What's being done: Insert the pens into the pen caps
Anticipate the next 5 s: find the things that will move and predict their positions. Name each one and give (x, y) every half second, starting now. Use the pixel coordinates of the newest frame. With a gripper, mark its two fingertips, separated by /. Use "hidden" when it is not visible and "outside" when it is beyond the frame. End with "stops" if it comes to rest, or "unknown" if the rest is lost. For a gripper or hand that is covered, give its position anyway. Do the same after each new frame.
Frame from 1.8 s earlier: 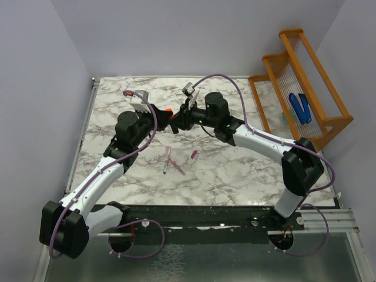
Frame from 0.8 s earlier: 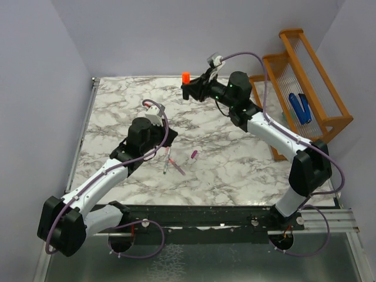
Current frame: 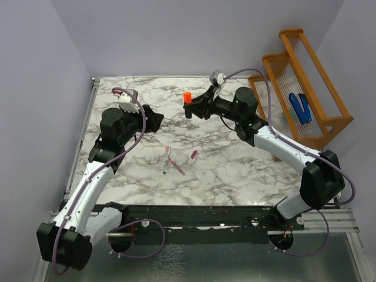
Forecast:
black highlighter with orange cap: (188, 105) (185, 118) (182, 126) (180, 128) (179, 127) (179, 125) (178, 124) (177, 123) (179, 121) (182, 118) (185, 116)
robot's left gripper: (149, 113)/(163, 115) (172, 108)/(181, 117) (177, 108)/(181, 115) (178, 109)/(180, 113) (177, 109)/(181, 115) (179, 111)/(181, 114) (181, 113)/(182, 115) (180, 112)/(181, 114) (180, 112)/(182, 114) stops
robot's right gripper: (184, 106)/(186, 103) (183, 122)/(183, 119) (178, 128)/(179, 125) (176, 130)/(177, 127) (176, 128)/(176, 125) (175, 127)/(175, 124) (175, 127)/(175, 124) (173, 124)/(174, 121) (175, 122)/(175, 119) (180, 122)/(180, 119) (182, 116)/(182, 114)

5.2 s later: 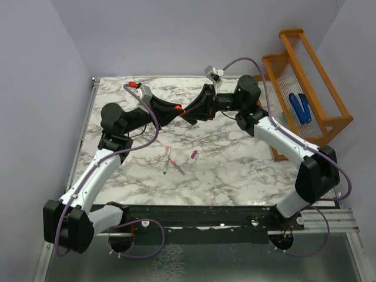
black highlighter with orange cap: (186, 115) (187, 111) (186, 112) (185, 114) (188, 114) (199, 113) (212, 118) (216, 127) (218, 130) stops
robot's left gripper: (183, 108)/(184, 111) (187, 103)/(188, 105) (191, 101)/(193, 103) (189, 101)/(192, 105) (180, 94)/(194, 106) (171, 102)/(183, 117) (166, 119)/(180, 127) (161, 137)/(176, 141) (162, 149)/(170, 151) (165, 163)/(170, 164) (163, 167)/(169, 168)
robot's right gripper: (183, 114)/(183, 111) (184, 111)/(183, 108) (184, 111)/(183, 108) (182, 112)/(182, 109) (185, 115)/(185, 112) (197, 108)/(199, 107) (211, 119)/(213, 119) (214, 127)/(217, 127) (214, 127)/(224, 127) (219, 120)/(231, 119) (221, 122)/(233, 121)

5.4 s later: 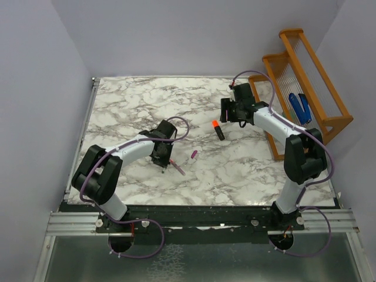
thin white pen: (166, 160) (168, 153) (170, 147) (176, 129) (183, 127) (183, 125) (182, 126) (181, 127) (180, 127) (179, 126) (173, 126)
robot's left gripper: (165, 166)/(167, 167) (167, 166)/(167, 166) (171, 152)/(171, 152) (178, 132)/(178, 132) (183, 135)/(184, 135) (183, 134)/(183, 134) (182, 137)/(183, 137) (180, 135)/(185, 137) (180, 136)/(186, 138) (183, 136)/(183, 136) (177, 137)/(177, 137)
robot's right gripper: (222, 119)/(234, 118) (222, 119)/(234, 118) (219, 120)/(231, 119) (208, 115)/(214, 114) (190, 114)/(194, 110) (183, 119)/(186, 114) (179, 116)/(179, 116) (178, 116)/(178, 116) (177, 116)/(177, 116) (176, 116)/(176, 115) (181, 112)/(190, 110)

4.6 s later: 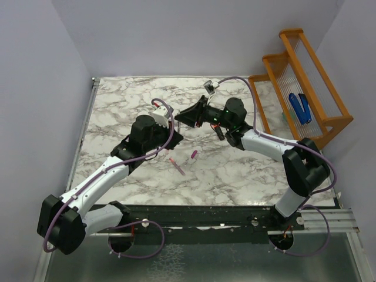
thin white pen: (179, 126) (171, 126) (167, 125) stops
robot's left gripper: (182, 136)/(182, 136) (174, 138)/(175, 138) (165, 136)/(166, 137) stops
robot's right gripper: (175, 117)/(177, 114) (187, 108)/(199, 109) (202, 138)/(214, 141) (198, 149)/(207, 152) (195, 147)/(202, 149) (185, 143)/(191, 144) (187, 145)/(193, 145) (189, 150)/(195, 150) stops

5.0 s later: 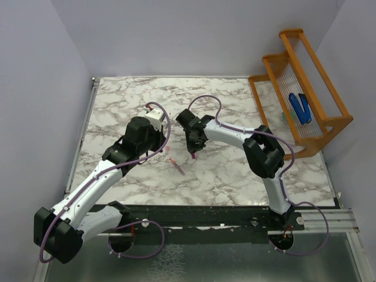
thin white pen: (167, 126) (167, 127) (171, 127) (178, 132) stops
magenta pen cap: (193, 155) (192, 155) (190, 137) (186, 113) (184, 110) (183, 109) (181, 111) (181, 113) (181, 113) stops
robot's left gripper: (165, 138)/(165, 139) (165, 139)/(166, 139) (170, 139)/(170, 139) (179, 145)/(179, 145) stops
robot's right gripper: (191, 152)/(193, 152) (191, 151)/(193, 151) (189, 133)/(191, 133) (186, 107)/(188, 107) (184, 101)/(186, 101) (184, 102)/(186, 103) (182, 104)/(183, 104) (181, 106)/(183, 106) stops

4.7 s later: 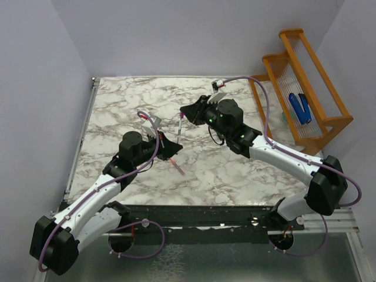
thin white pen: (179, 131) (178, 134) (177, 136) (176, 138) (174, 134) (169, 118) (170, 117) (176, 121) (178, 122) (179, 123) (180, 125)
magenta pen cap: (182, 114) (180, 118) (179, 121) (179, 123) (177, 120) (171, 104) (172, 103) (180, 107) hidden hidden (184, 112)
robot's left gripper: (182, 146)/(182, 146) (181, 145)/(182, 145) (179, 146)/(179, 146) (177, 144)/(177, 144) (175, 145)/(175, 145) (171, 127)/(171, 127) (171, 127)/(172, 127) (180, 132)/(180, 132) stops
robot's right gripper: (182, 108)/(184, 108) (180, 110)/(182, 110) (179, 116)/(181, 116) (179, 118)/(181, 118) (179, 121)/(181, 120) (174, 148)/(176, 147) (182, 140)/(189, 138) (183, 116)/(186, 110) (179, 113)/(181, 106) (183, 108)/(187, 101) (181, 107)/(186, 101)

